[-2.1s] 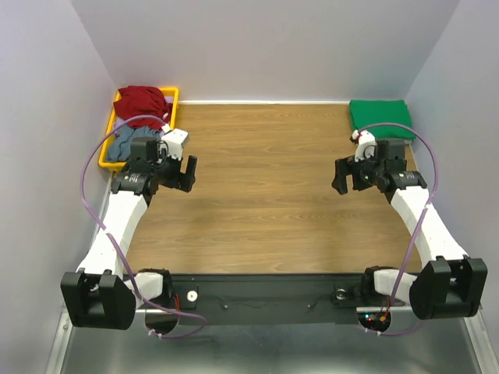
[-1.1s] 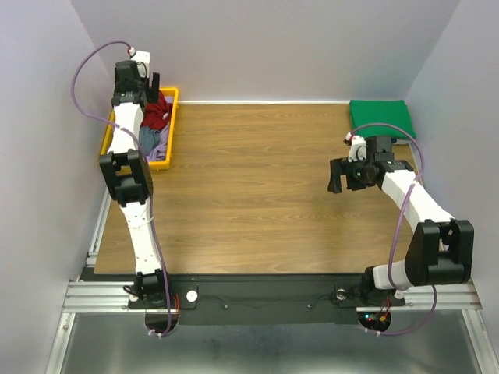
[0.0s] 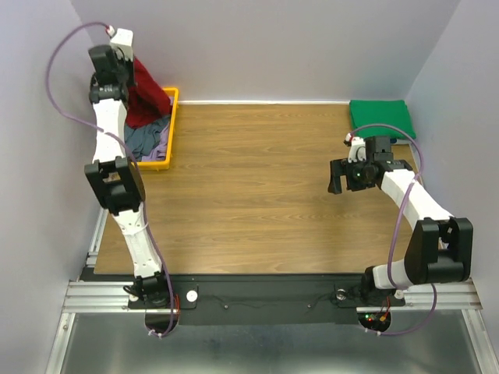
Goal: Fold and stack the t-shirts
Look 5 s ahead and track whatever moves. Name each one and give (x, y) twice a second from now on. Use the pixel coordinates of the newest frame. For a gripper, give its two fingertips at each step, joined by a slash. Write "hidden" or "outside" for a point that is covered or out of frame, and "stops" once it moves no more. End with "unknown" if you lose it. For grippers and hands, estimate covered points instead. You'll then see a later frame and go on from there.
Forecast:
red t-shirt: (143, 97) (205, 101) (270, 145) (242, 178) (242, 178) (242, 178) (242, 178) (242, 178) (242, 179) (236, 194) (232, 203)
robot's left gripper: (130, 71)/(130, 71) (210, 44)/(210, 44) (207, 87)/(208, 88) (169, 160)/(182, 164) (228, 197)/(234, 212) (232, 209)/(233, 214) (275, 204)/(275, 221) (276, 210)/(277, 225) (242, 211)/(242, 216) (202, 230)/(202, 230) (233, 198)/(231, 222)
robot's right gripper: (329, 190)/(351, 186) (332, 186)/(355, 182) (336, 184)/(359, 180) (328, 193)/(344, 189) (316, 189)/(328, 188) (309, 193)/(309, 193) (295, 207)/(295, 207) (315, 191)/(315, 191) (317, 200)/(317, 200) (312, 204)/(322, 201) (302, 184)/(311, 184)

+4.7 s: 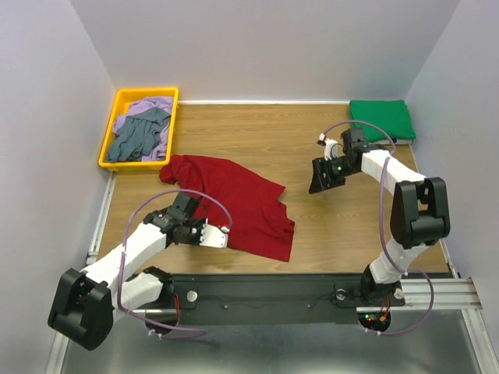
red t-shirt: (232, 203) (232, 203) (232, 203) (232, 203) (228, 196) (219, 187) (214, 179) (226, 175) (235, 175) (238, 179) (238, 179)
robot's left gripper: (192, 231)/(192, 234) (265, 225)/(260, 247) (287, 255)/(285, 269) (287, 257)/(287, 257) (243, 180)/(243, 180) (176, 123)/(176, 123) (173, 107)/(173, 107) (176, 103)/(176, 103) (162, 133)/(162, 133) stops
robot's right gripper: (310, 192)/(320, 190) (292, 178)/(301, 178) (279, 185)/(287, 188) (276, 187)/(283, 191) (277, 188)/(286, 190) (282, 192)/(291, 190) (266, 208)/(270, 206) (316, 153)/(316, 153) (326, 217)/(334, 196) (304, 204)/(311, 197) (289, 200)/(300, 199)

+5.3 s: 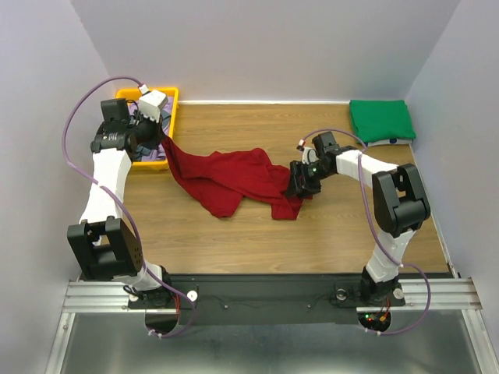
red t-shirt: (238, 179) (238, 179) (238, 181) (241, 193) (241, 193) (242, 194) (244, 188) (246, 182) (246, 182) (245, 180) (243, 170)
robot's left gripper: (164, 135)/(164, 135) (165, 135)/(165, 135) (166, 135)/(166, 135) (167, 138)/(167, 138) (166, 138)/(166, 138) (166, 138)/(166, 138) (169, 138)/(169, 138) (170, 138)/(170, 138) (170, 138)/(170, 138) (170, 139)/(170, 139) (163, 121)/(163, 121)
robot's right gripper: (285, 197)/(296, 198) (286, 193)/(286, 193) (273, 200)/(273, 200) (303, 268)/(293, 250) (286, 252)/(289, 240) (284, 249)/(294, 236) (290, 199)/(300, 190) (307, 205)/(315, 195) (318, 220)/(324, 214) (319, 221)/(319, 221) (341, 170)/(341, 170)

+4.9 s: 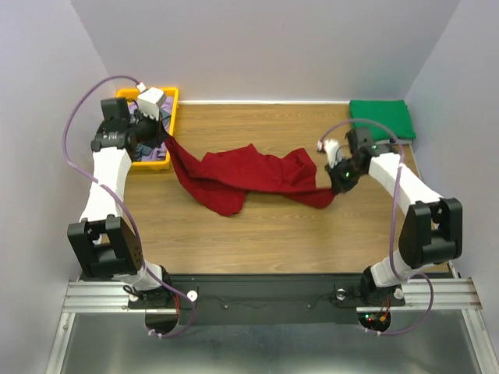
red t-shirt: (245, 176) (238, 143) (264, 130) (264, 173) (271, 230) (267, 215) (269, 212) (273, 215) (274, 217) (276, 221) (280, 228)
robot's left gripper: (167, 134)/(167, 134) (146, 80)/(146, 80) (67, 74)/(67, 74) (85, 60)/(85, 60) (182, 142)/(182, 142) (188, 121)/(188, 121) (192, 129)/(192, 129) (196, 149)/(196, 149) (186, 153)/(186, 153) (191, 166)/(191, 166) (214, 203)/(214, 203)
robot's right gripper: (333, 193)/(333, 193) (381, 102)/(381, 102) (497, 33)/(497, 33) (448, 38)/(448, 38) (349, 139)/(349, 139) (334, 136)/(334, 136) (340, 123)/(340, 123) (349, 130)/(349, 130) (348, 125)/(348, 125) (350, 129)/(350, 129) (353, 148)/(353, 148)

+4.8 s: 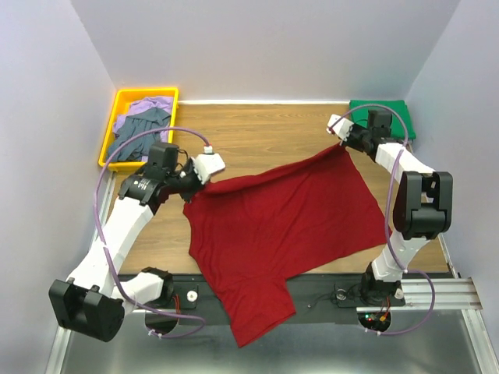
red t-shirt: (279, 227) (282, 230) (282, 229) (281, 229) (280, 229) (276, 219) (268, 201) stops
robot's left gripper: (205, 186)/(205, 186) (216, 223)/(216, 223) (201, 205)/(206, 216) (194, 181)/(202, 188) (191, 186)/(196, 190) (187, 176)/(187, 176) (183, 150)/(191, 157) (201, 168)/(210, 177) (205, 184)/(213, 193) (205, 194)/(208, 198) (207, 194)/(207, 194)
robot's right gripper: (351, 137)/(351, 137) (354, 155)/(354, 155) (358, 160)/(362, 147) (339, 148)/(343, 143) (334, 157)/(337, 152) (338, 151)/(343, 145) (337, 146)/(346, 137) (343, 153)/(348, 144) (346, 157)/(348, 153) stops

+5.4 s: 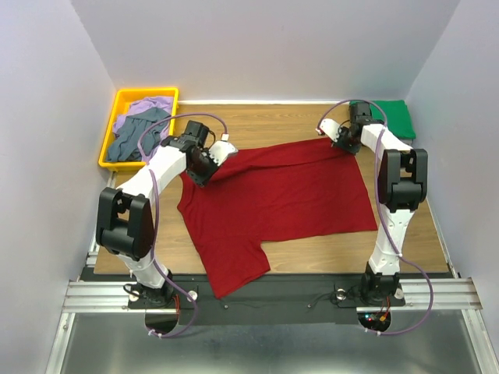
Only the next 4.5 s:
red t-shirt: (269, 201) (269, 202) (269, 203) (269, 203) (268, 201) (266, 198) (261, 193) stops
robot's left gripper: (207, 184)/(207, 184) (210, 192)/(210, 192) (207, 200)/(210, 204) (190, 147)/(198, 154) (190, 153)/(198, 159) (188, 162)/(188, 162) (186, 146)/(186, 146) (193, 129)/(200, 134) (228, 151)/(233, 156) (231, 165)/(231, 165)
robot's right gripper: (348, 150)/(348, 150) (349, 150)/(349, 150) (350, 156)/(351, 153) (348, 129)/(352, 122) (336, 140)/(340, 137) (338, 141)/(342, 138) (340, 139)/(345, 135) (335, 137)/(344, 131) (336, 139)/(345, 133) (336, 141)/(346, 136)

